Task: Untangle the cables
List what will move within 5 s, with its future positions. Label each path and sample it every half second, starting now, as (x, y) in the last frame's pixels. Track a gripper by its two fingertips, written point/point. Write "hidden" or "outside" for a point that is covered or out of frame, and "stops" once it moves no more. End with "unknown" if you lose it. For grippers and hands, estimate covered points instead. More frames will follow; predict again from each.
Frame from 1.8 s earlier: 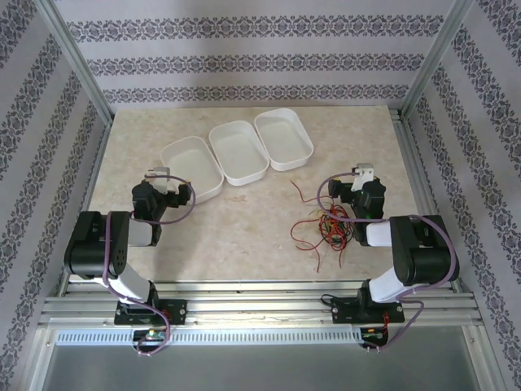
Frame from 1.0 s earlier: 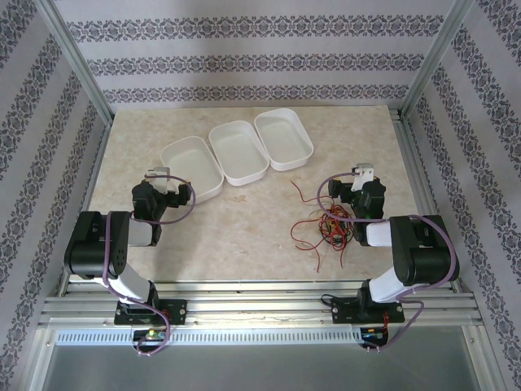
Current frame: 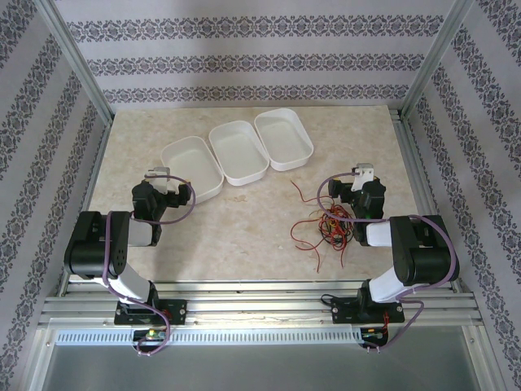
red cable: (311, 221) (311, 221) (311, 221) (311, 221) (311, 221) (311, 221) (311, 221) (312, 220) (317, 216) (325, 208) (331, 196)
robot's left gripper: (158, 179)/(185, 181) (147, 173)/(175, 173) (182, 153)/(210, 159) (265, 155)/(287, 172) (301, 176)/(313, 190) (312, 190)/(317, 201) (313, 194)/(316, 201) (315, 201)/(315, 201) (313, 197)/(313, 197) (318, 180)/(318, 180) (324, 163)/(324, 163)
robot's right gripper: (336, 176)/(363, 176) (343, 172)/(371, 174) (366, 170)/(396, 181) (358, 193)/(385, 205) (352, 199)/(379, 213) (351, 199)/(378, 213) (349, 198)/(376, 213) (345, 204)/(371, 219) (340, 208)/(363, 221) (338, 207)/(359, 219) (338, 205)/(359, 217)

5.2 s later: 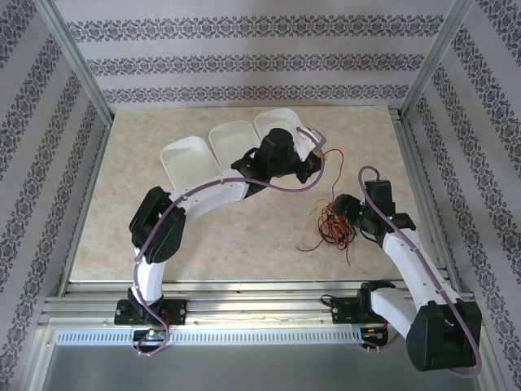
red cable: (332, 190) (338, 167) (325, 125) (294, 135) (259, 145) (224, 154) (191, 159) (169, 148) (159, 150) (183, 161) (189, 167)
robot's left gripper: (324, 158)/(324, 158) (324, 142)/(324, 142) (324, 107)/(324, 107) (268, 99)/(269, 99) (190, 107)/(190, 107) (165, 124)/(165, 124) (171, 135)/(171, 135) (154, 131)/(154, 131) (146, 121)/(146, 121) (177, 130)/(177, 130) (194, 140)/(194, 140)

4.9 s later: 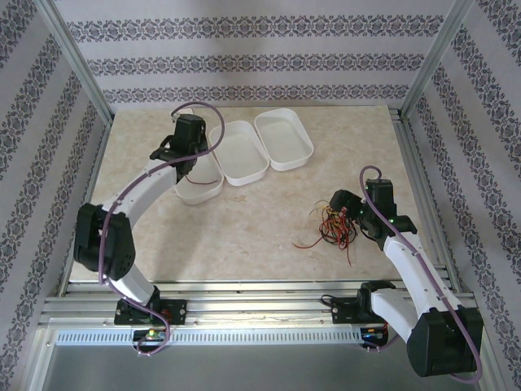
robot's left gripper: (190, 137)/(190, 137) (195, 152)/(195, 152) (200, 162)/(200, 162) (195, 163)/(208, 160) (215, 145)/(231, 144) (289, 187)/(298, 197) (296, 224)/(299, 234) (294, 235)/(294, 245) (293, 241)/(291, 251) (294, 244)/(293, 251) (296, 244)/(296, 247)
robot's right gripper: (337, 200)/(362, 213) (337, 201)/(361, 214) (337, 200)/(361, 214) (337, 200)/(362, 214) (340, 203)/(365, 217) (341, 206)/(364, 219) (337, 210)/(360, 222) (337, 208)/(361, 221) (337, 206)/(361, 219) (336, 207)/(361, 220) (331, 213)/(353, 224)

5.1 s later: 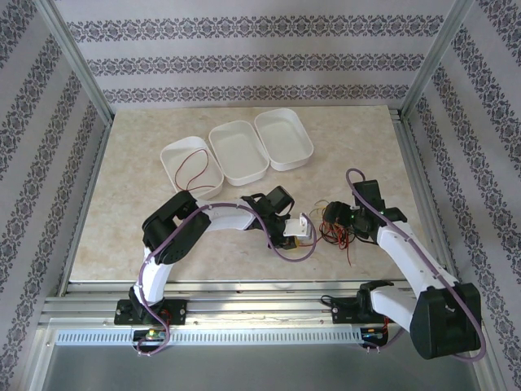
red cable: (329, 228) (325, 227) (321, 225) (317, 224) (311, 218) (304, 211) (298, 209) (298, 209) (298, 207) (296, 205) (289, 202)
robot's left gripper: (297, 245)/(296, 246) (294, 246)/(294, 246) (279, 244)/(279, 244) (261, 235)/(261, 235) (249, 223)/(249, 223) (240, 210)/(240, 210) (233, 205)/(233, 205) (234, 207)/(234, 207) (237, 197)/(237, 197) (236, 193)/(236, 193) (226, 179)/(226, 179)
robot's right gripper: (329, 215)/(351, 225) (330, 220)/(346, 226) (338, 223)/(342, 225) (342, 222)/(346, 223) (348, 220)/(348, 220) (344, 219)/(344, 220) (338, 217)/(340, 218) (343, 207)/(354, 212) (331, 210)/(353, 218) (326, 219)/(351, 227) (331, 222)/(353, 232)

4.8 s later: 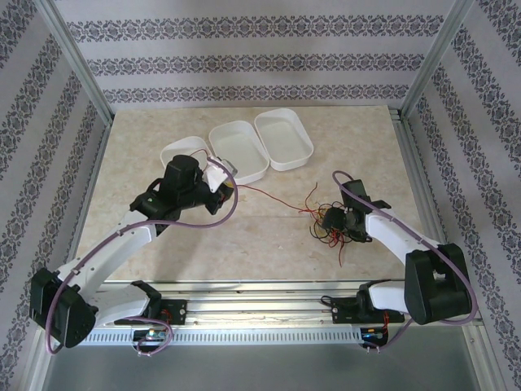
red cable: (293, 204) (283, 198) (274, 180) (253, 165) (205, 147) (198, 125) (188, 116) (185, 116) (185, 138) (193, 157) (200, 165)
robot's left gripper: (233, 186)/(233, 186) (211, 167)/(211, 167) (192, 145)/(192, 145) (163, 111)/(163, 111) (156, 91)/(156, 91) (144, 58)/(144, 58) (128, 26)/(128, 26) (141, 57)/(141, 57) (144, 100)/(144, 100) (174, 145)/(174, 145) (193, 170)/(193, 170)
robot's right gripper: (329, 224)/(352, 233) (334, 220)/(356, 230) (336, 220)/(358, 230) (337, 217)/(358, 227) (337, 215)/(359, 225) (335, 204)/(361, 214) (337, 201)/(364, 211) stops

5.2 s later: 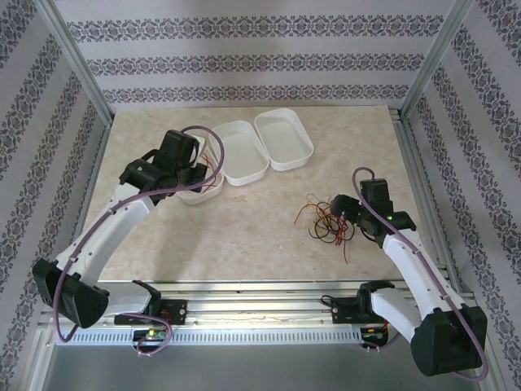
robot's left gripper: (195, 172)/(195, 172) (193, 168)/(193, 168) (192, 166)/(192, 166) (192, 162)/(197, 163) (183, 157)/(199, 165) (172, 143)/(192, 151) (237, 162)/(258, 177) (300, 192)/(313, 214) (316, 189)/(326, 212) (312, 202)/(320, 222) (333, 209)/(338, 228)
robot's right gripper: (339, 205)/(366, 216) (339, 206)/(366, 217) (338, 207)/(366, 218) (338, 207)/(366, 218) (339, 207)/(366, 218) (339, 207)/(366, 218) (342, 211)/(365, 222) (344, 217)/(359, 225) (344, 218)/(350, 222) (343, 209)/(343, 209) (343, 203)/(343, 204)

